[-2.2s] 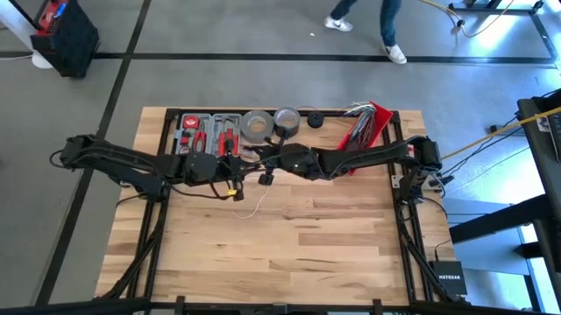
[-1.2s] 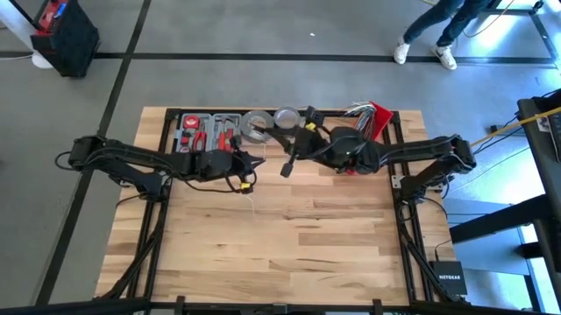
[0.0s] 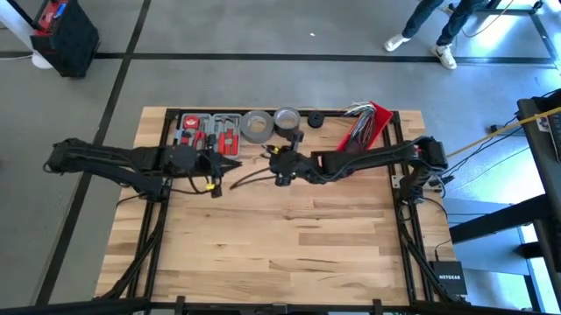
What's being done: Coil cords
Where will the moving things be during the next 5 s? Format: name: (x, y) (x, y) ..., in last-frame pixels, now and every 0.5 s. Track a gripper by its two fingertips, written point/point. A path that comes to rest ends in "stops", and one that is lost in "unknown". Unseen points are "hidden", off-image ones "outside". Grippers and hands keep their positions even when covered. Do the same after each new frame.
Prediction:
small wire spool: (267, 152) (264, 147) (261, 142) (258, 137) (266, 152) (271, 162) (261, 154) (251, 146) (248, 141) stops
thin white cord: (248, 159) (256, 160) (263, 162) (271, 163) (264, 160) (257, 158) (254, 157) (251, 156) (245, 161) (239, 171) (239, 183)
robot's left gripper: (241, 164)/(241, 164) (260, 168)/(260, 168) (265, 160)/(265, 160) (265, 161)/(265, 161) (255, 154)/(255, 154) (250, 150)/(250, 150) (258, 161)/(258, 161) (260, 163)/(260, 163) (262, 166)/(262, 166) (251, 165)/(251, 165) (245, 159)/(246, 164)
robot's right gripper: (275, 148)/(275, 148) (252, 141)/(252, 141) (255, 134)/(255, 134) (265, 133)/(265, 133) (270, 151)/(270, 151) (274, 160)/(274, 159) (267, 150)/(267, 150) (249, 139)/(249, 139) (253, 130)/(253, 130) (256, 134)/(256, 133) (256, 133)/(256, 133)

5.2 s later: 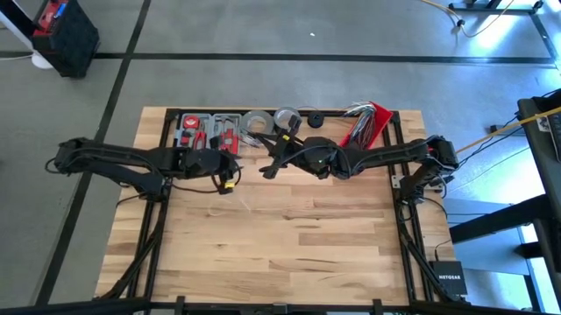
small wire spool: (251, 140) (251, 140) (251, 140) (251, 140) (253, 135) (263, 123) (277, 127) (266, 134) (255, 142) (251, 145) (252, 145)
thin white cord: (238, 188) (227, 181) (216, 173) (203, 175) (197, 186) (209, 187) (231, 186) (239, 186) (246, 187) stops
robot's left gripper: (241, 158)/(243, 166) (224, 152)/(226, 159) (206, 146)/(210, 152) (235, 175)/(234, 182) (235, 170)/(234, 178) (221, 148)/(224, 154) (207, 130)/(211, 136) (245, 153)/(246, 162) (256, 157)/(256, 165) (256, 154)/(258, 162) (267, 157)/(269, 165)
robot's right gripper: (256, 134)/(256, 133) (256, 134)/(256, 134) (256, 134)/(256, 134) (256, 135)/(257, 134) (256, 134)/(256, 134) (273, 111)/(274, 111) (286, 130)/(286, 129) (269, 142)/(270, 142) (252, 142)/(252, 142) (265, 139)/(265, 139) (263, 141)/(263, 141)

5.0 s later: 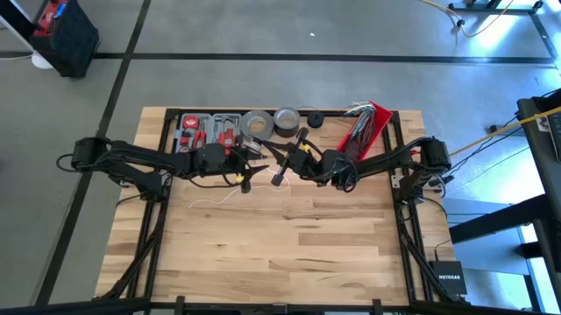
thin white cord: (249, 187) (242, 189) (237, 190) (237, 187) (236, 190) (237, 190) (238, 188) (238, 188) (234, 190) stops
robot's left gripper: (267, 157)/(269, 165) (269, 160)/(269, 163) (241, 143)/(241, 143) (231, 148)/(232, 149) (246, 157)/(246, 157) (261, 162)/(261, 162) (261, 163)/(261, 164) (262, 164)/(262, 165) (267, 158)/(267, 158) stops

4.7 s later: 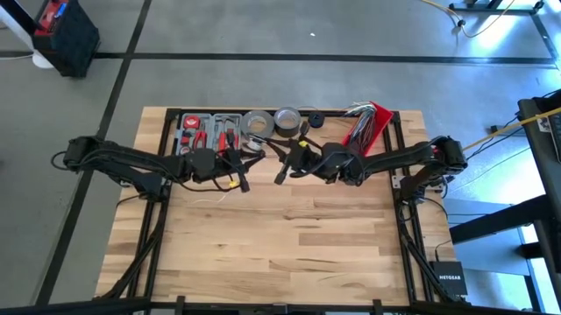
small wire spool: (255, 143) (250, 147) (254, 144) (260, 157) (261, 165) (258, 166) (257, 161) (249, 147) (242, 139) (239, 137) (237, 138)
thin white cord: (231, 188) (231, 187) (231, 185) (228, 179) (223, 173) (219, 171) (223, 174) (234, 184) (239, 186) (244, 184) (250, 183)
robot's left gripper: (266, 157)/(266, 157) (266, 158)/(266, 158) (265, 158)/(266, 158) (250, 151)/(250, 151) (222, 141)/(222, 141) (220, 138)/(220, 138) (220, 137)/(221, 137) (239, 151)/(239, 152) (256, 157)/(256, 157) (258, 155)/(258, 155) (259, 147)/(259, 147)
robot's right gripper: (264, 139)/(264, 139) (259, 143)/(259, 143) (267, 140)/(267, 139) (273, 162)/(273, 161) (269, 158)/(269, 158) (259, 162)/(260, 162) (275, 151)/(275, 150) (259, 137)/(259, 137) (245, 135)/(245, 135) (249, 131)/(249, 131) (244, 137)/(244, 136)

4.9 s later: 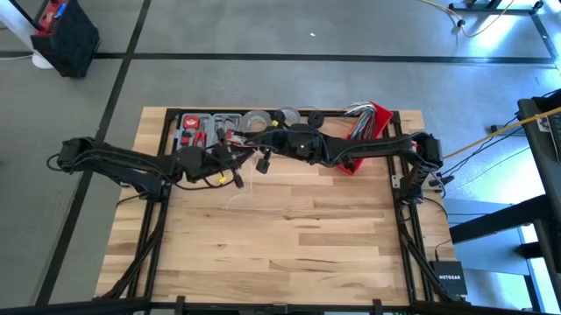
small wire spool: (237, 138) (241, 137) (245, 136) (250, 132) (252, 130) (252, 130) (252, 131) (252, 133) (251, 137) (251, 143) (251, 149)
thin white cord: (250, 184) (249, 182) (249, 180) (247, 177) (262, 176) (271, 179) (271, 182) (269, 181) (263, 177) (251, 169) (239, 161)
robot's left gripper: (258, 149)/(259, 149) (257, 147)/(257, 147) (257, 147)/(257, 148) (257, 148)/(257, 148) (256, 148)/(258, 153) (263, 153)/(265, 162) (269, 148)/(272, 156) (272, 154)/(272, 156) (249, 145)/(249, 145) (228, 154)/(228, 154) (237, 164)/(237, 164)
robot's right gripper: (244, 137)/(244, 136) (246, 136)/(246, 135) (251, 129)/(251, 129) (260, 125)/(260, 125) (261, 126)/(261, 126) (261, 126)/(261, 126) (261, 127)/(261, 126) (260, 126)/(260, 126) (260, 143)/(260, 142) (264, 152)/(264, 152) (257, 145)/(257, 145)

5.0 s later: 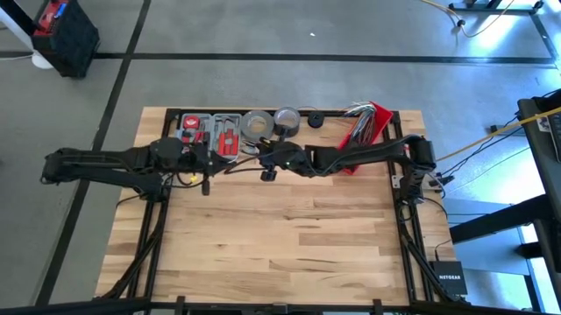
small wire spool: (251, 149) (245, 144) (241, 136) (250, 129) (254, 134) (254, 140) (249, 148) (247, 151) (247, 151) (249, 154) (253, 152)
thin white cord: (239, 161) (242, 171) (245, 177) (244, 168) (239, 168) (238, 168) (241, 167) (245, 170) (246, 172) (235, 173) (232, 176)
robot's left gripper: (237, 164)/(237, 164) (252, 166)/(252, 166) (256, 160)/(256, 160) (240, 159)/(241, 161) (230, 158)/(231, 166) (240, 156)/(241, 164) (251, 160)/(252, 168) (247, 160)/(248, 167) (247, 161)/(247, 161) (231, 153)/(231, 153) (230, 155)/(230, 155)
robot's right gripper: (257, 145)/(257, 145) (250, 139)/(250, 139) (246, 131)/(246, 131) (257, 124)/(257, 123) (260, 130)/(260, 130) (259, 136)/(259, 136) (255, 144)/(256, 144) (255, 145)/(256, 144) (255, 145)/(256, 144) (255, 151)/(255, 151) (264, 143)/(264, 143)

